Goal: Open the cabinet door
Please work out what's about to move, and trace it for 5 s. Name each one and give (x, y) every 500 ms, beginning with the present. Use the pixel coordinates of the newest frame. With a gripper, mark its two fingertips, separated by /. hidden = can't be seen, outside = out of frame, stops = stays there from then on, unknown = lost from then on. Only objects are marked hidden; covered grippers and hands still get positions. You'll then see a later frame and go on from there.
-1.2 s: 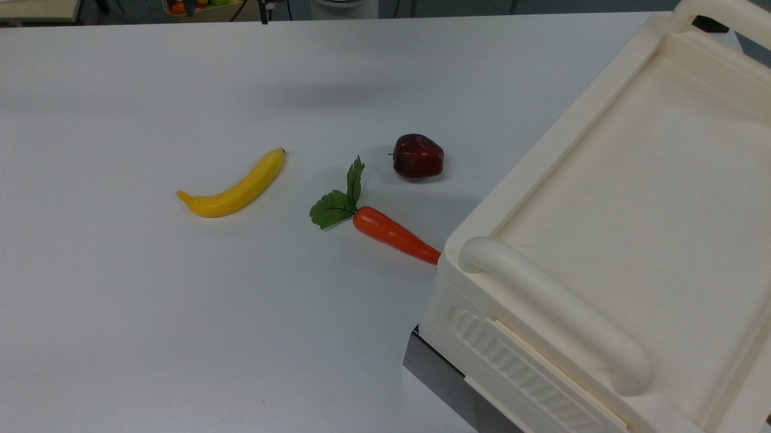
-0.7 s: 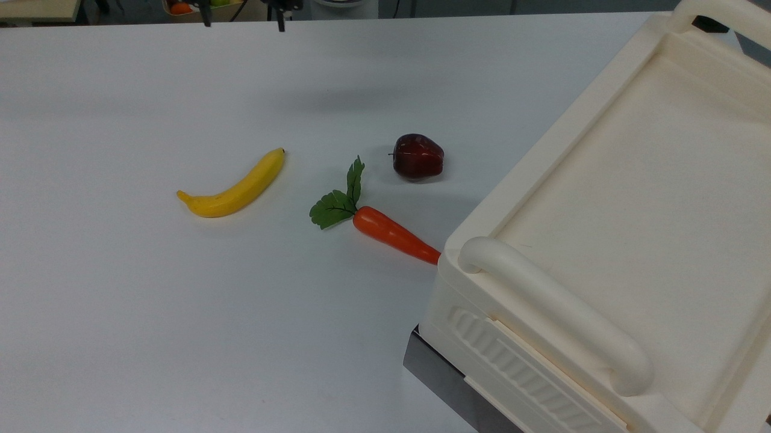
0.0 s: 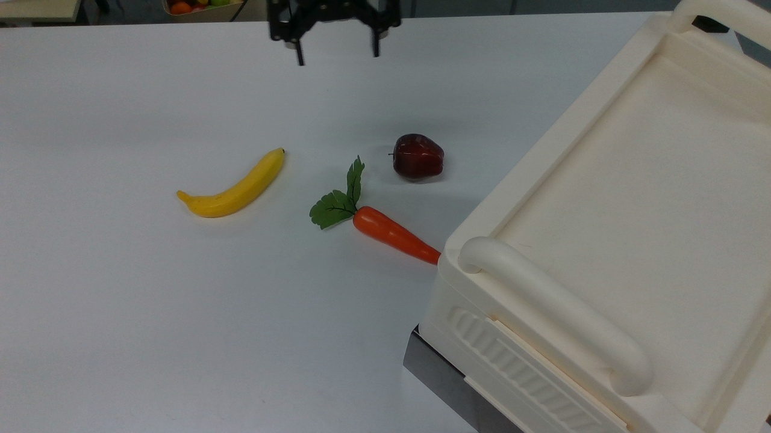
gripper: (303, 62)/(371, 54) (399, 85)/(462, 52) (502, 110)/(550, 72) (548, 114)/(580, 89) (564, 112)/(591, 90) (577, 110)/(593, 97) (576, 105)/(584, 99) (541, 89)/(550, 83) (455, 64)/(499, 37) (476, 31)/outside (569, 42)/(622, 1)

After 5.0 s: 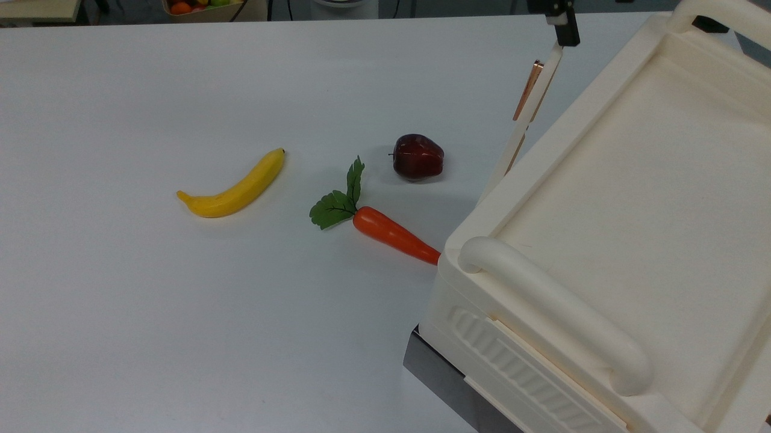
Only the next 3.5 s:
cream cabinet door with copper handle: (504, 160) (500, 159) (470, 155) (430, 159) (392, 172) (369, 184) (363, 188) (364, 188)
gripper: (571, 44)/(624, 3) (572, 62)/(623, 21) (527, 65)/(580, 25) (440, 53)/(504, 29) (362, 59)/(436, 52) (309, 73)/(381, 74) (274, 77)/(339, 83) (250, 39)/(314, 47)

